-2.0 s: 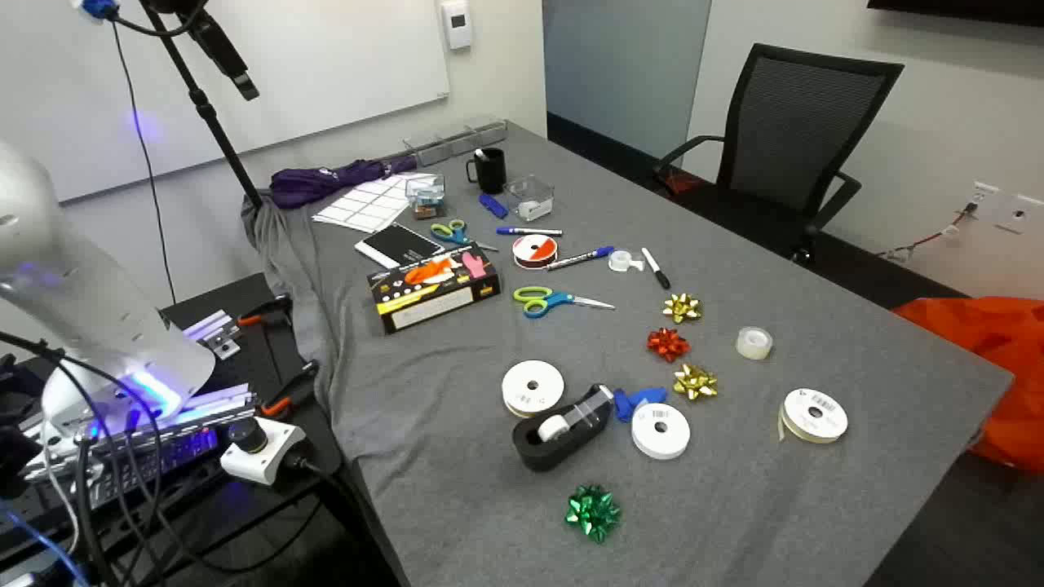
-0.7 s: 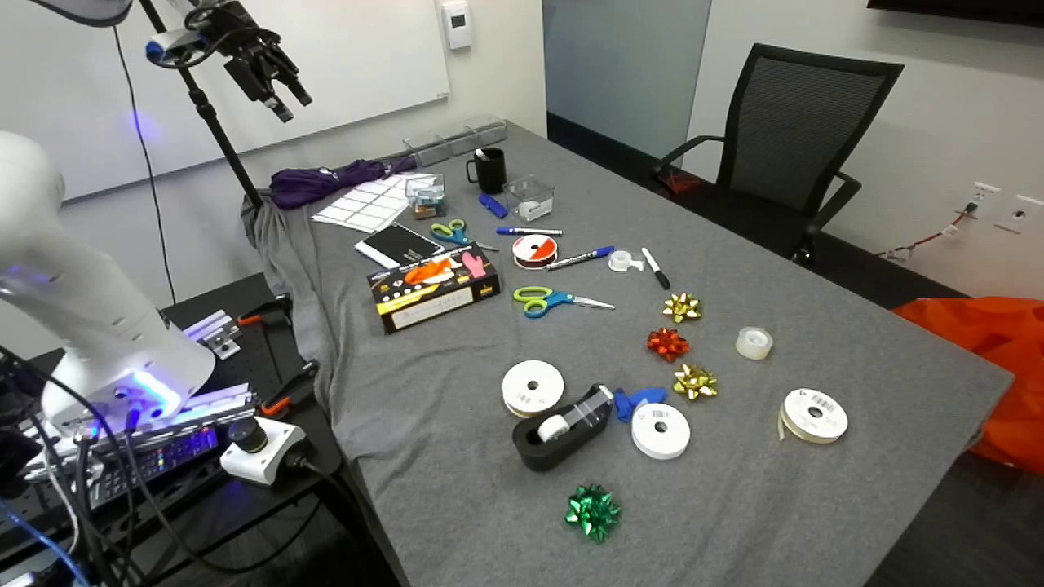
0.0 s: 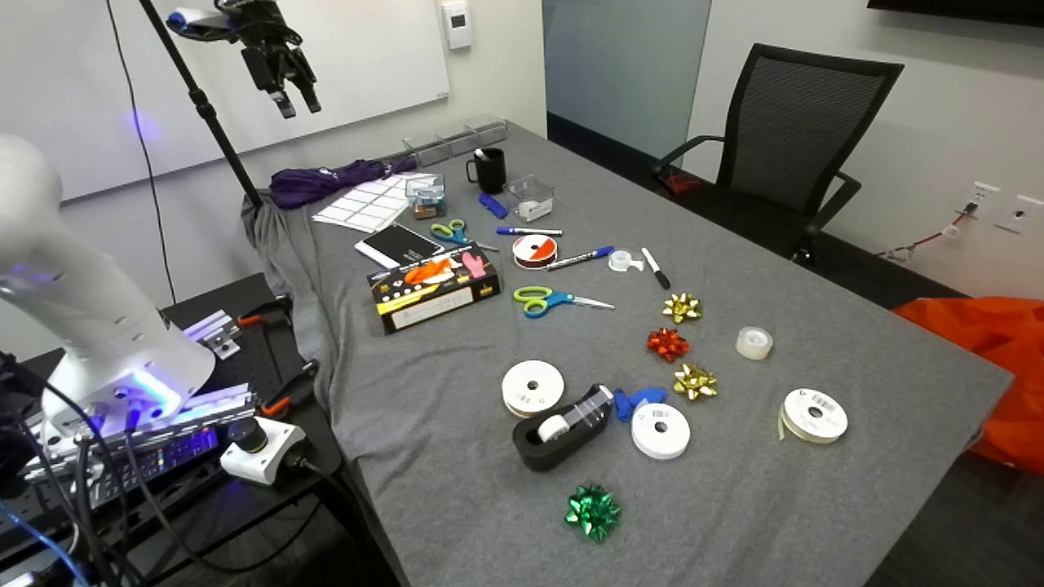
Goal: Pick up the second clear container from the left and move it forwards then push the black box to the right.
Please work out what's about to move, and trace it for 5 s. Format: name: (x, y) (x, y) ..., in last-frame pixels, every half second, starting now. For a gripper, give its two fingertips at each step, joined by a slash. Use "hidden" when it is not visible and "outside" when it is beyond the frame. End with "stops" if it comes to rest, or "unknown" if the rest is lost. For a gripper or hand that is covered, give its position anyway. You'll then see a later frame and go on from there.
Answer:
gripper: (294, 114)/(316, 109) (311, 95)/(321, 84) (311, 95)/(321, 84) (327, 110)/(336, 94) (354, 122)/(356, 101) (361, 122)/(360, 102) (380, 143)/(371, 119) (415, 162)/(404, 139) (440, 171)/(430, 150) (436, 189)/(429, 169) (427, 198)/(421, 179)

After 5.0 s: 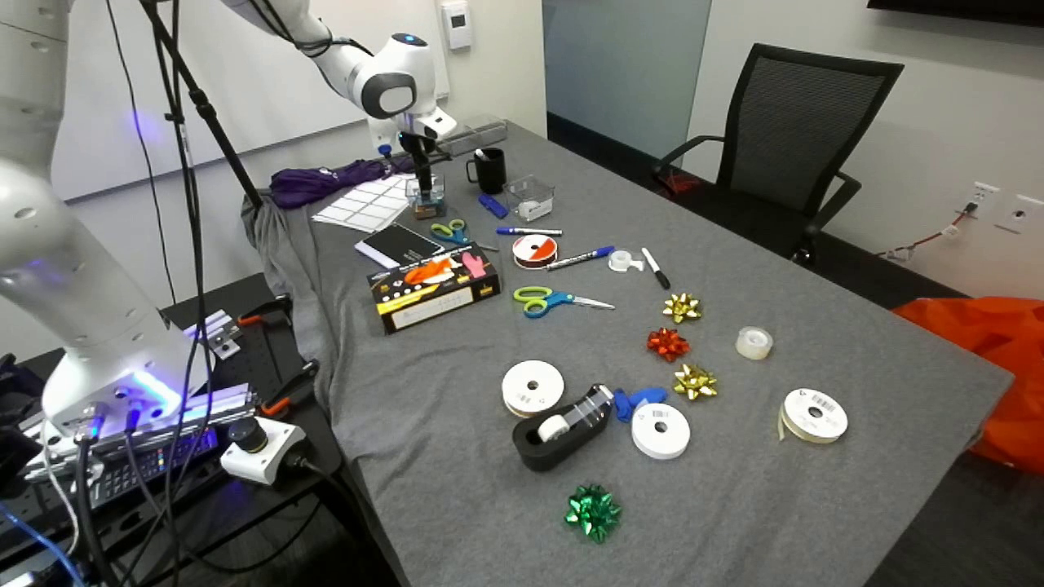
clear plastic container with tape rolls: (426, 196) (426, 196) (426, 196) (426, 196) (426, 196) (426, 196) (424, 196) (419, 190) (409, 201) (405, 225) (389, 236)
gripper: (427, 198)/(421, 179) (429, 199)/(422, 179) (431, 196)/(425, 176) (433, 198)/(427, 178) (437, 209)/(432, 193) (438, 206)/(437, 199) (439, 203)/(439, 202) (434, 196)/(434, 195) (435, 205)/(435, 204) (436, 230)/(435, 229) (420, 245)/(418, 245)

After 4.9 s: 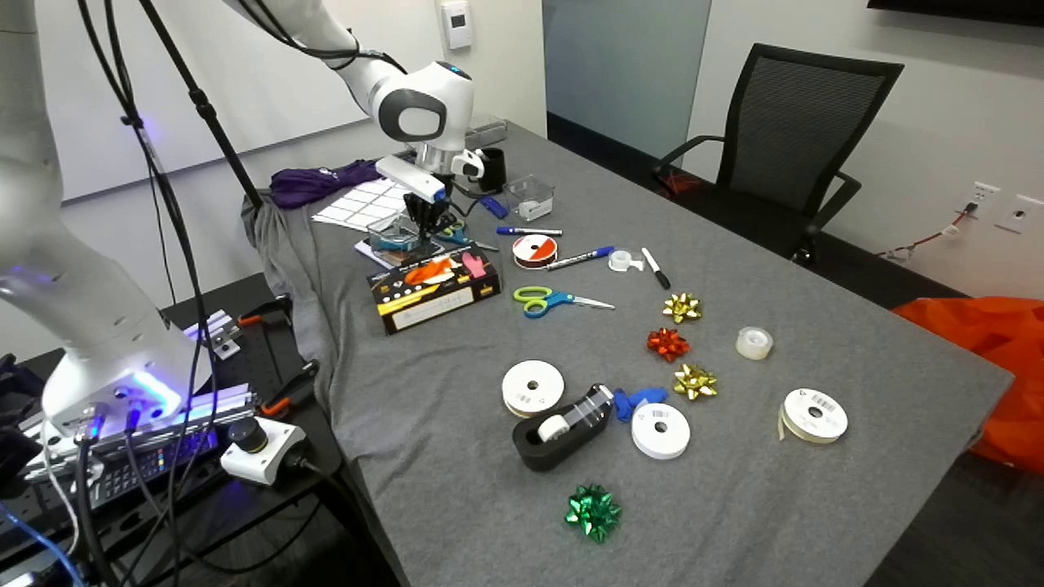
clear plastic container with tape rolls: (393, 238) (379, 230) stops
gripper: (426, 244)/(424, 243) (410, 236)/(408, 235) (412, 230)/(409, 228) (425, 237)/(406, 227) (428, 242)/(400, 226) (409, 225)/(383, 207) (393, 195)/(367, 176) (414, 189)/(389, 172) (425, 189)/(404, 171) (420, 189)/(406, 165) (437, 192)/(433, 176)

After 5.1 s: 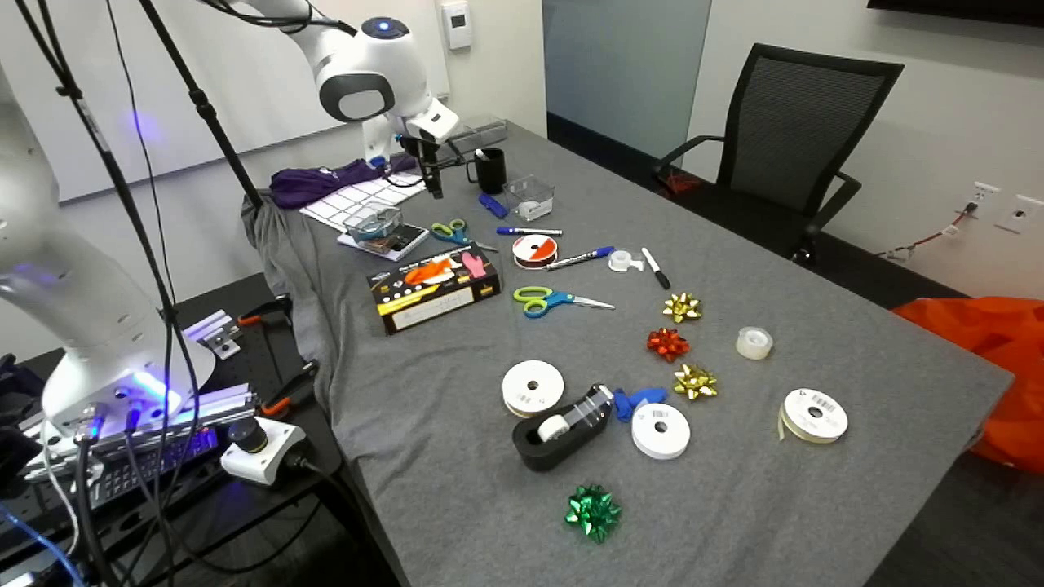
black glove box: (434, 289) (434, 289) (434, 289) (434, 289) (437, 297) (442, 315) stops
gripper: (439, 196)/(436, 181) (447, 225)/(447, 225) (442, 247)/(442, 247) (433, 258)/(433, 258) (448, 266)/(448, 266) (473, 284)/(473, 283) (480, 297)/(480, 297) (463, 261)/(462, 261) (475, 242)/(475, 241) (489, 256)/(489, 256) (500, 270)/(500, 270)

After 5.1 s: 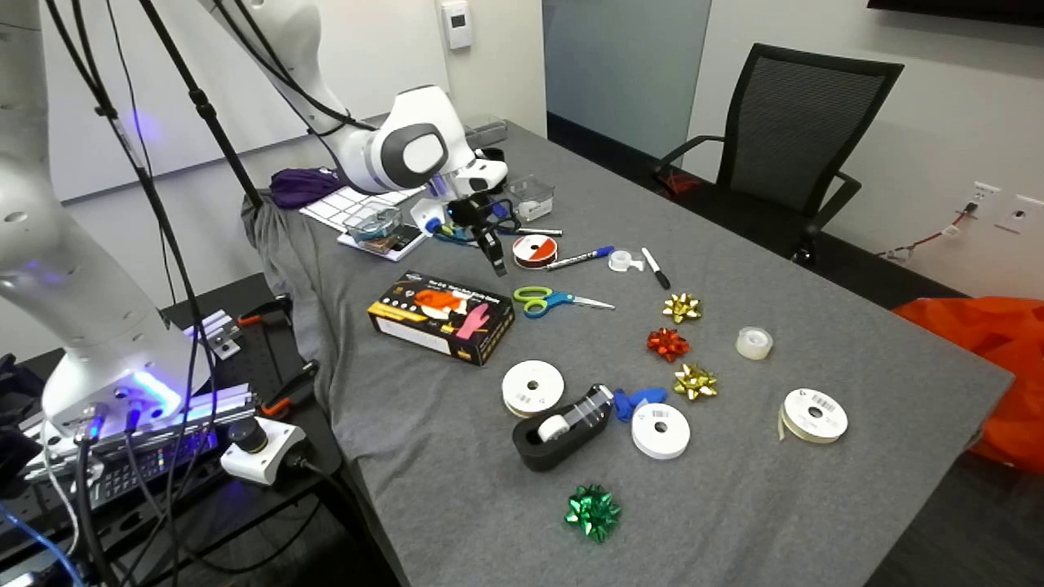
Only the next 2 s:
gripper: (502, 272)/(502, 272) (508, 289)/(508, 289) (492, 317)/(491, 317) (469, 307)/(469, 307) (444, 270)/(444, 270)

